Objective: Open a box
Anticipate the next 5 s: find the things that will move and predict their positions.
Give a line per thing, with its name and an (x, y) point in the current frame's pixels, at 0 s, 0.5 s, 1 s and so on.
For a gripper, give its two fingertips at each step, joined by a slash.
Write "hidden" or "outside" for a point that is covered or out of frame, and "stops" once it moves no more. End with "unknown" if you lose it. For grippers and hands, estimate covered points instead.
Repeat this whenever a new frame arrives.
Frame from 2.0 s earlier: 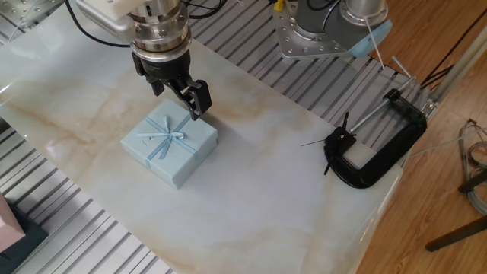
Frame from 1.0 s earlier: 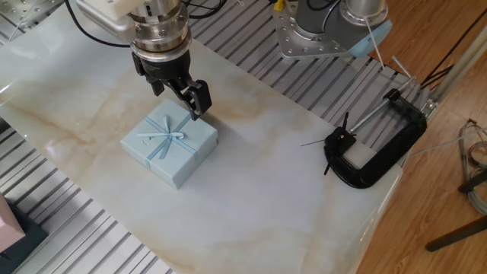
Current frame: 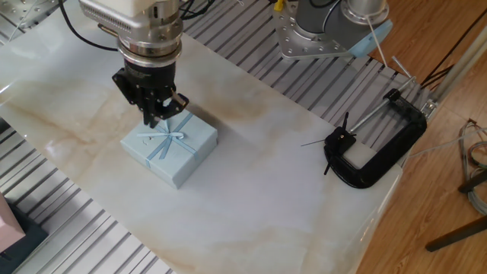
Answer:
gripper: (152, 122)/(151, 122) (162, 115)/(161, 114) (172, 121)/(172, 121) (175, 130)/(171, 128) (179, 144)/(153, 136) (173, 144)/(144, 138) (173, 144)/(144, 141) (166, 122)/(138, 127) (174, 117)/(149, 123) (179, 119)/(156, 125) (179, 127)/(158, 132)

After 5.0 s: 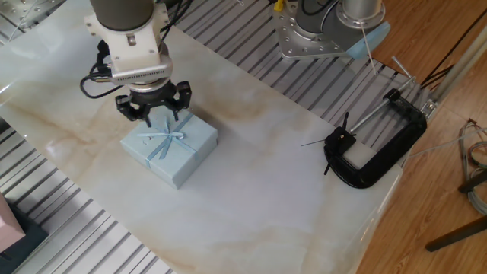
light blue lid with ribbon bow: (169, 139) (169, 139) (169, 139) (169, 139) (171, 142) (178, 139) (183, 135) (188, 143) (194, 152) (194, 165) (194, 175)
gripper: (178, 120)/(155, 126) (179, 128)/(159, 133) (181, 131)/(162, 135) (171, 134)/(170, 134) (173, 129)/(172, 129) (177, 117)/(176, 117) (182, 119)/(181, 119) (187, 126)/(187, 126) (194, 141)/(194, 141) (193, 146)/(192, 146) (193, 159)/(192, 159)

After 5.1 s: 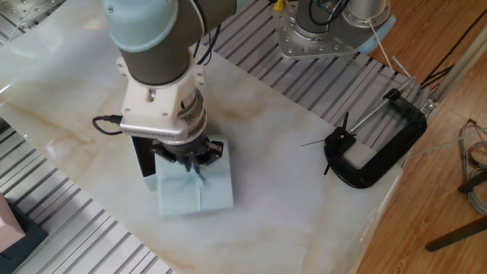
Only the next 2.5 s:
light blue lid with ribbon bow: (194, 177) (191, 192) (188, 196) stops
gripper: (202, 168)/(186, 167) (201, 170)/(182, 168) (191, 156)/(179, 155) (174, 148)/(174, 148) (154, 130)/(153, 130) (149, 123)/(149, 123)

